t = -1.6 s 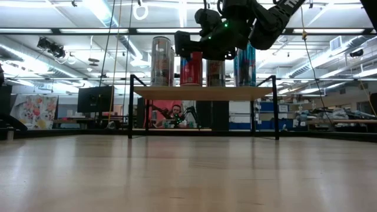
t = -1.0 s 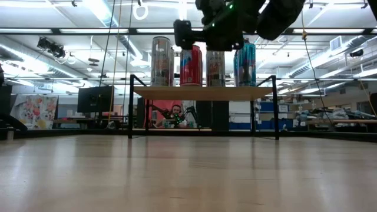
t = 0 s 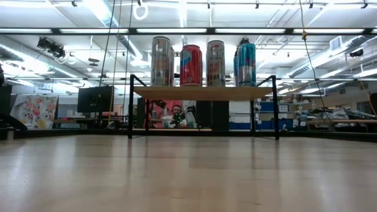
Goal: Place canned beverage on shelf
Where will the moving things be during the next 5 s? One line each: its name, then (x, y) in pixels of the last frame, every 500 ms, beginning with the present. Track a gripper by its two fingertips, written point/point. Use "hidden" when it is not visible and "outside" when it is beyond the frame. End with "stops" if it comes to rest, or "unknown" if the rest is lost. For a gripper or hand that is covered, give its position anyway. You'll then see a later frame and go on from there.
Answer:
robot's right gripper: outside outside (212, 10)/(212, 11) (190, 33)/(191, 33) (172, 45)/(172, 45) (178, 51)/(178, 51) (184, 56)/(184, 56) (192, 56)/(192, 56) (199, 54)/(199, 54) (190, 53)/(190, 53) (187, 58)/(187, 58)

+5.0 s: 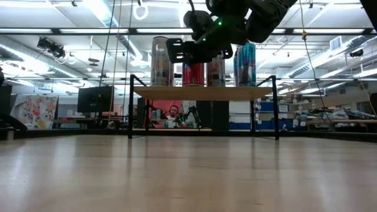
robot's left gripper: outside outside outside outside outside outside (71, 8)/(66, 0) (96, 32)/(90, 24) (101, 55)/(95, 51) (99, 61)/(91, 58) (101, 41)/(95, 36)
robot's right gripper: (187, 58)/(187, 58) (194, 60)/(194, 60) (202, 57)/(202, 57) (204, 57)/(204, 57) (216, 24)/(216, 24) outside outside (302, 1)/(302, 1) (300, 14)/(300, 14) (298, 20)/(298, 20) (304, 2)/(304, 2)

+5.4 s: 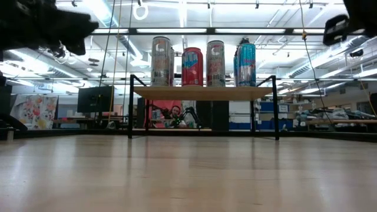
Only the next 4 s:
robot's left gripper: (99, 26)/(91, 19) (91, 35)/(80, 30) (93, 35)/(82, 30) (93, 35)/(82, 29) (93, 42)/(83, 37) stops

